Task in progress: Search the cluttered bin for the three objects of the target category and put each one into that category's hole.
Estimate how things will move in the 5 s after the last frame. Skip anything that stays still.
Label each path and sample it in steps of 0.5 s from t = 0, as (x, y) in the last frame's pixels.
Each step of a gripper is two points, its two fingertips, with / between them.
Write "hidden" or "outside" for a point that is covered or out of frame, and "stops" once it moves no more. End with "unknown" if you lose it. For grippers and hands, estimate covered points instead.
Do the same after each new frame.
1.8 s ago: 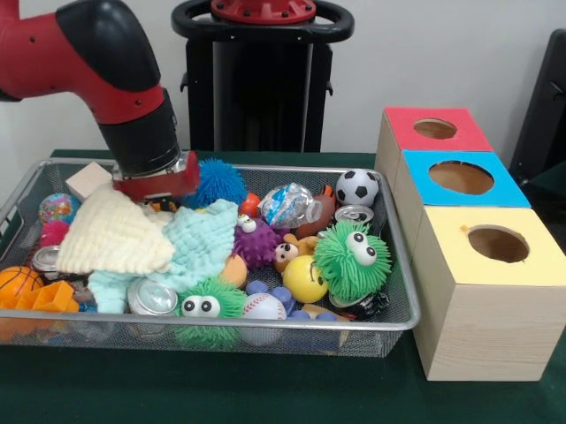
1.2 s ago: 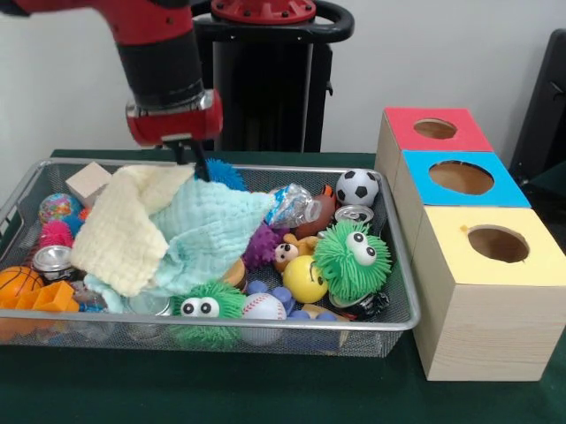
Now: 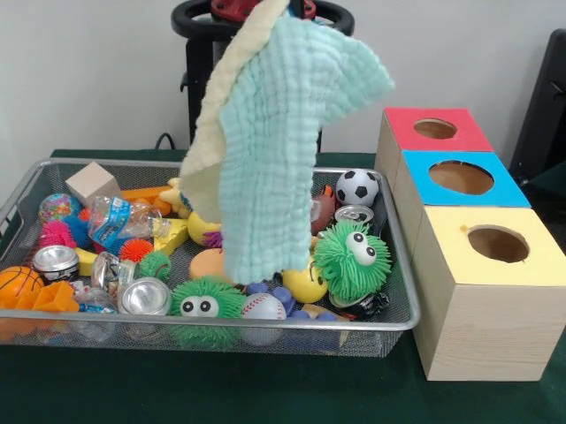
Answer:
cream cloth: (225, 110) (256, 104) (273, 90) (280, 114) (268, 177) stops
mint green cloth: (285, 141) (345, 125) (341, 108) (344, 137) (328, 210) stops
gripper: (284, 26)/(283, 26) outside outside outside (343, 3)/(306, 3) (326, 11)/(290, 11) (227, 48)/(194, 46) (165, 98)/(136, 96) (168, 148)/(140, 147) (165, 185)/(139, 186) (154, 232)/(128, 234)

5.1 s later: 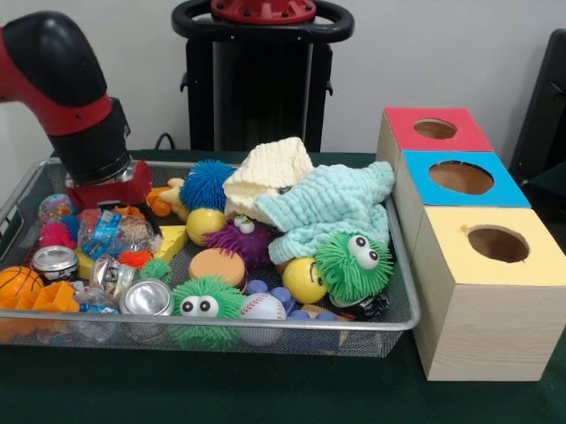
clear plastic bottle with blue label: (115, 235) (111, 244) (110, 250) (109, 251) (108, 250) (108, 250) (108, 250) (108, 250) (111, 248) (115, 242) (117, 239)
crushed silver can with pull tab: (113, 276) (116, 282) (116, 286) (115, 288) (116, 286) (117, 284) (117, 284) (117, 284) (119, 283) (124, 280) (126, 279)
gripper: (154, 233)/(127, 236) (152, 246)/(124, 252) (150, 249)/(123, 257) (145, 255)/(118, 262) (132, 238)/(103, 246) (91, 215)/(58, 221) (58, 215)/(23, 220) (56, 236)/(19, 241) (77, 264)/(41, 270) (96, 293)/(61, 299) (98, 305)/(64, 311)

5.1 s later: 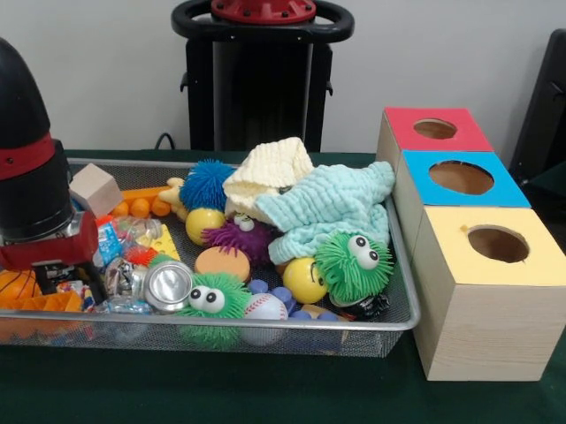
clear plastic bottle with blue label: (117, 239) (116, 238) (116, 239) (112, 244) (111, 245) (111, 245) (111, 245) (123, 235) (126, 231) stops
crushed silver can with pull tab: (126, 279) (123, 279) (122, 280) (119, 284) (119, 284) (119, 284) (119, 284) (116, 279) (105, 279) stops
gripper: (97, 307)/(62, 313) (73, 318)/(72, 318) (88, 321)/(88, 321) (124, 280)/(124, 280) (126, 228)/(126, 228) (133, 212)/(95, 216) (144, 225)/(105, 230) (145, 266)/(110, 271) (110, 271)/(77, 275) stops

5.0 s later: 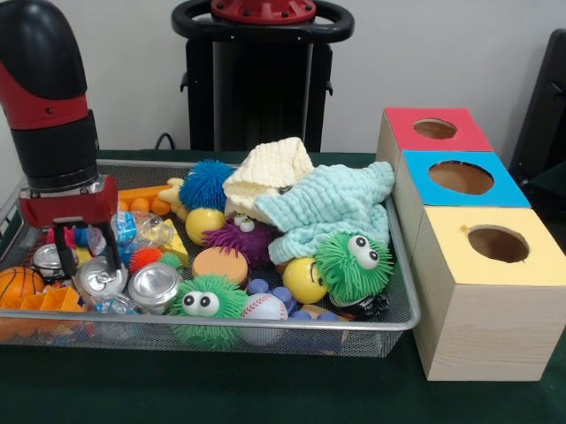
gripper: (109, 271)/(75, 275) (101, 243)/(66, 246) (84, 218)/(47, 220) (93, 222)/(56, 225) (133, 241)/(99, 246) (160, 261)/(127, 267) (157, 266)/(124, 272) (145, 255)/(111, 260) (118, 228)/(81, 231) (107, 242)/(65, 245) (74, 260)/(30, 260)

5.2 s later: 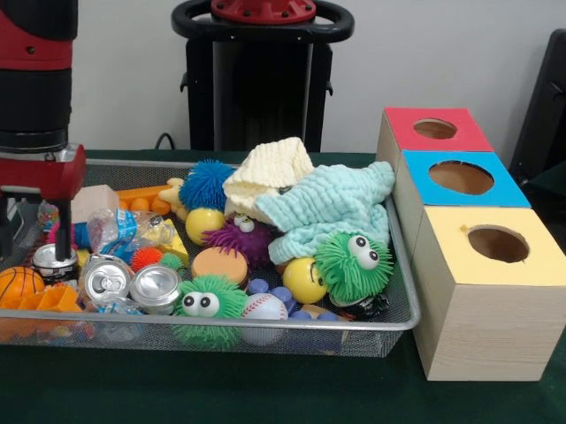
crushed black can: (56, 262) (56, 262) (56, 262) (56, 262) (58, 263) (63, 265) (65, 267) (68, 266) (73, 264) (89, 232) (122, 183)
clear plastic bottle with blue label: (126, 231) (126, 231) (126, 231) (126, 231) (129, 231) (132, 231) (132, 231) (132, 231) (134, 230) (146, 221) (153, 216)
gripper: (53, 260)/(9, 258) (24, 244)/outside (5, 230)/outside (20, 239)/outside (57, 256)/(22, 253) (69, 265)/(34, 263) (71, 274)/(36, 271) (67, 270)/(45, 269) (63, 267)/(53, 267) (73, 240)/(63, 239) (115, 176)/(106, 175)

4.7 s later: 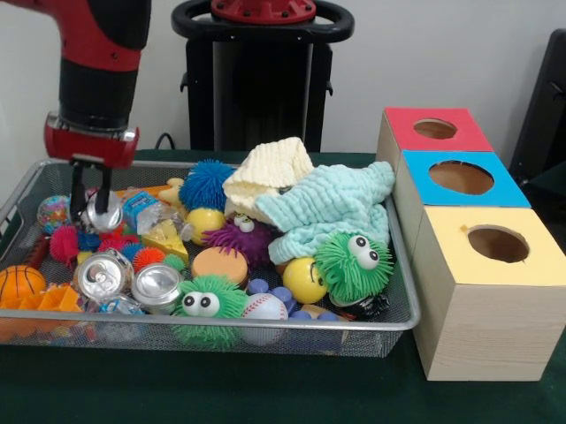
crushed black can: (99, 212) (138, 164) (142, 171) (145, 177) stops
gripper: (88, 214)/(78, 213) (131, 163)/(122, 161) (159, 159)/(129, 154) (150, 167)/(119, 161) (127, 182)/(96, 177) (109, 210)/(77, 205) (114, 228)/(80, 222) (106, 251)/(71, 245) (95, 276)/(60, 269) (84, 258)/(50, 251) (66, 231)/(33, 222)

